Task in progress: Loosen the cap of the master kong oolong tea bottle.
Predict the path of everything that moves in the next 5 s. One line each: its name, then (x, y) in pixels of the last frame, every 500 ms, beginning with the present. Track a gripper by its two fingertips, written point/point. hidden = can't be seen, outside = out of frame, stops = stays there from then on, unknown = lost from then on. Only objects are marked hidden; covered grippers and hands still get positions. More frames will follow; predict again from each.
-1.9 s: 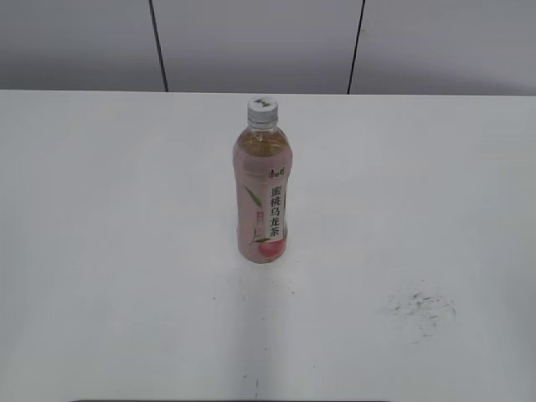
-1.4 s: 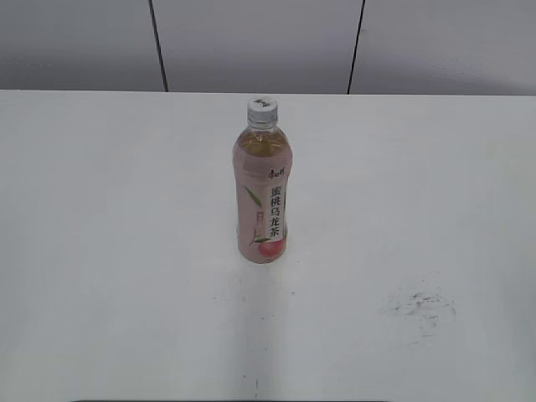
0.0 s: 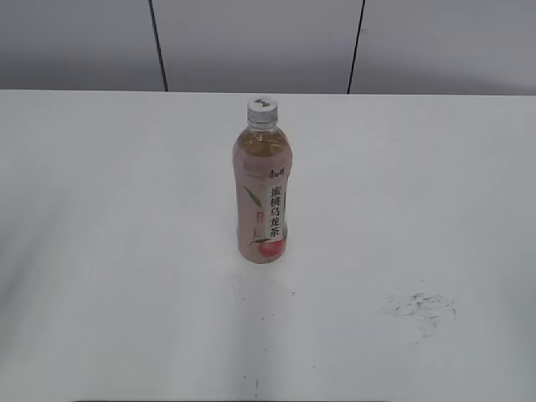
robot's left gripper: outside (21, 154)/(50, 163) (119, 174)/(144, 184) (191, 228)/(226, 264) (236, 170)/(270, 203) (262, 169)/(291, 199) (267, 173)/(287, 193) stops
robot's right gripper: outside outside outside outside outside outside outside outside (336, 103)/(376, 99) (261, 104)/(302, 100) (250, 115)/(292, 113)

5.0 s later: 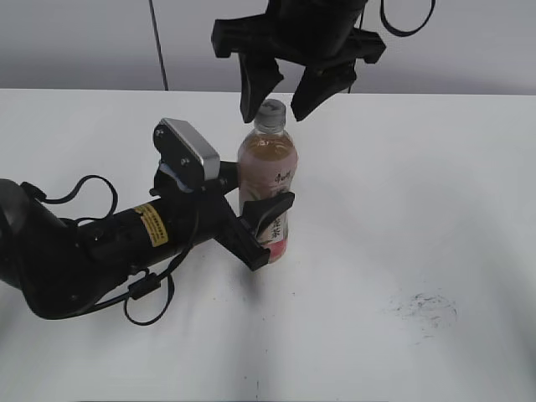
white bottle cap: (270, 112) (268, 114) (268, 115) (272, 116) (276, 121) stops
robot's right gripper: (250, 115)/(292, 113) (262, 118)/(283, 112) (273, 125)/(266, 105) (246, 112)/(266, 76) (240, 71)/(293, 67) (242, 112)/(292, 105) (254, 124)/(289, 119) (273, 131)/(274, 111) (264, 142)/(268, 98) (238, 73)/(288, 68) (259, 124)/(292, 119)

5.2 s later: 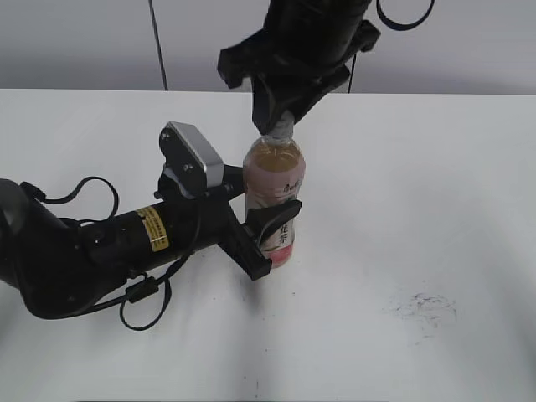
robot's right gripper: (265, 126)/(286, 117) (277, 132)/(271, 110) (254, 116)/(289, 89) (244, 96)/(296, 90) (262, 130)/(291, 125) (276, 140)/(270, 119) (255, 151)/(261, 106) (244, 52)/(296, 48) (263, 125)/(301, 120) (278, 133)/(279, 113) (274, 147)/(269, 103)

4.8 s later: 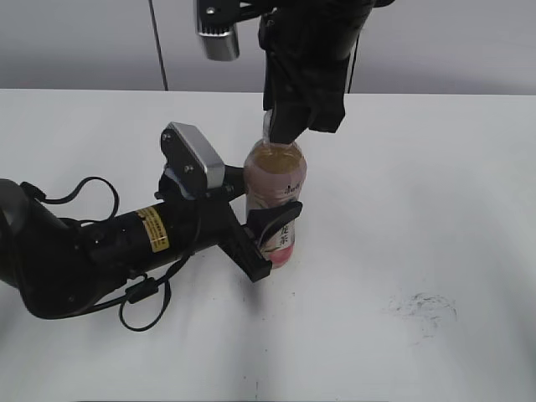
white bottle cap: (279, 121) (279, 121) (279, 121) (279, 121) (277, 121) (290, 113) (345, 85) (450, 252) (429, 290) (423, 296) (422, 296)
robot's left gripper: (279, 181)/(297, 204) (279, 181)/(297, 204) (279, 181)/(297, 204) (279, 181)/(297, 204) (278, 181)/(297, 203) (278, 181)/(297, 203) (279, 181)/(297, 204) (274, 178)/(293, 198) (270, 175)/(290, 193) (269, 175)/(290, 193) (259, 172)/(287, 195)
robot's right gripper: (280, 136)/(273, 111) (225, 74)/(271, 57) (244, 71)/(298, 66) (266, 124)/(290, 120) (277, 131)/(278, 111) (282, 124)/(278, 103) (344, 89)/(361, 76) (440, 254)/(460, 247) (418, 292)/(436, 285) (402, 299)/(443, 285) (404, 290)/(445, 277)

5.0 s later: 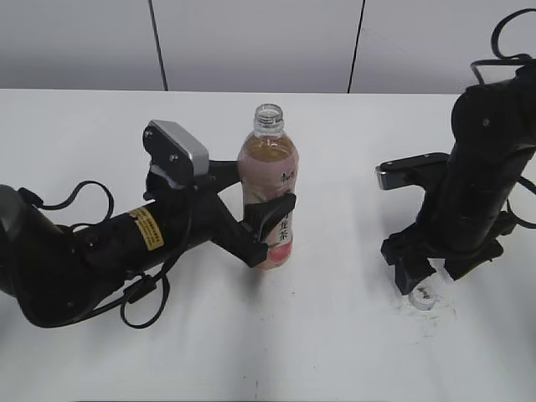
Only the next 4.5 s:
robot's left gripper: (259, 172)/(287, 195) (239, 196)/(268, 221) (148, 113)/(184, 126) outside/(20, 81) outside outside stops
robot's right gripper: (404, 290)/(445, 277) (407, 263)/(450, 250) (410, 263)/(454, 249) (414, 266)/(457, 253) (464, 268)/(514, 252) outside outside stops

